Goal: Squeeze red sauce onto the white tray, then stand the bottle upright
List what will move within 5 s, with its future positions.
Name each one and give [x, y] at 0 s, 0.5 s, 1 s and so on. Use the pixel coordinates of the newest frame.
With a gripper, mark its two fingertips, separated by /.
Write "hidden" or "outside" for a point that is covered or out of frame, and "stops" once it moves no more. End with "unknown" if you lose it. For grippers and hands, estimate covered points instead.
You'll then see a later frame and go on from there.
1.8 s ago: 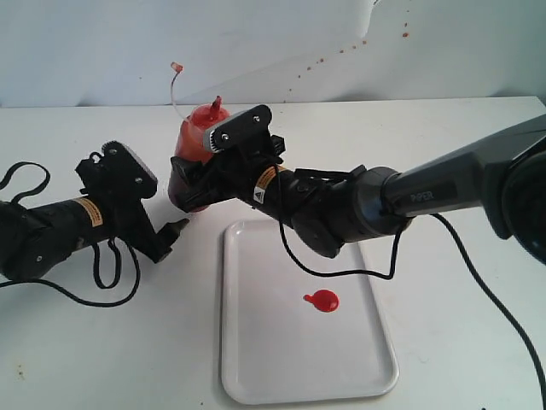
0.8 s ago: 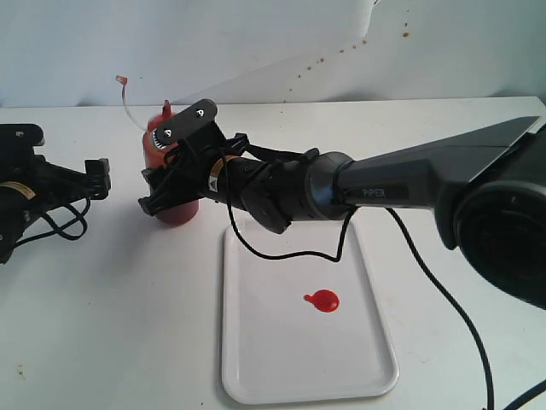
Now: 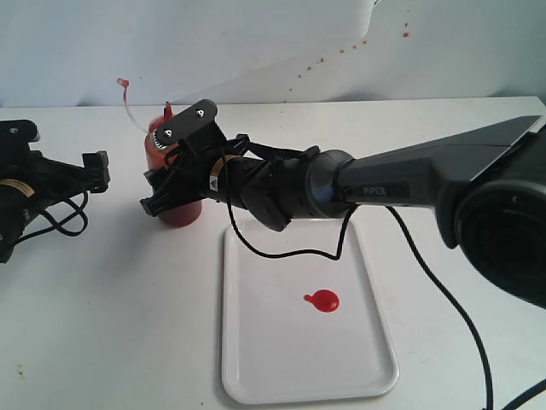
robot's left gripper: [39, 163]/[106, 157] [39, 163]/[106, 157] [39, 163]/[106, 157] [39, 163]/[106, 157] [38, 161]/[106, 154] [56, 159]/[123, 165] [38, 134]/[110, 144] [17, 122]/[96, 133] [72, 124]/[130, 169] [95, 145]/[132, 183] [119, 174]/[119, 174]
robot's right gripper: [154, 173]/[191, 150] [147, 172]/[193, 143] [143, 168]/[195, 138] [164, 190]/[215, 159] [204, 205]/[224, 188] [225, 180]/[225, 180] [302, 158]/[302, 158] [414, 104]/[414, 104] [456, 92]/[456, 92] stops

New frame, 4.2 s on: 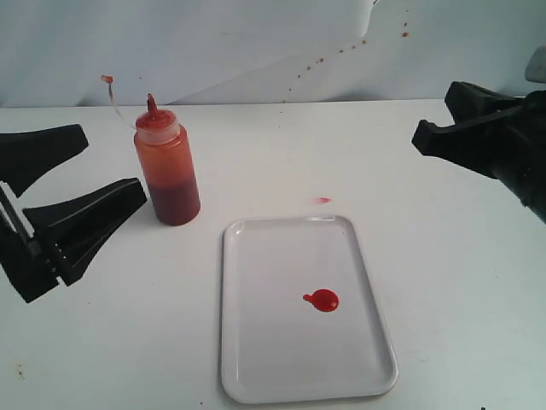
robot's left gripper: [84, 133]/[138, 185] [116, 169]/[118, 171] [119, 174]/[119, 174] [119, 174]/[119, 174] [119, 174]/[119, 175] outside outside outside outside outside outside

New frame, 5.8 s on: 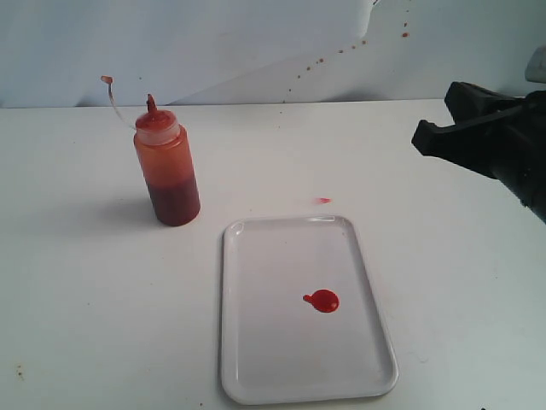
robot's right gripper: [456, 92]/[456, 92] [456, 92]/[456, 92] [456, 92]/[456, 92] [456, 92]/[456, 92] outside outside stops

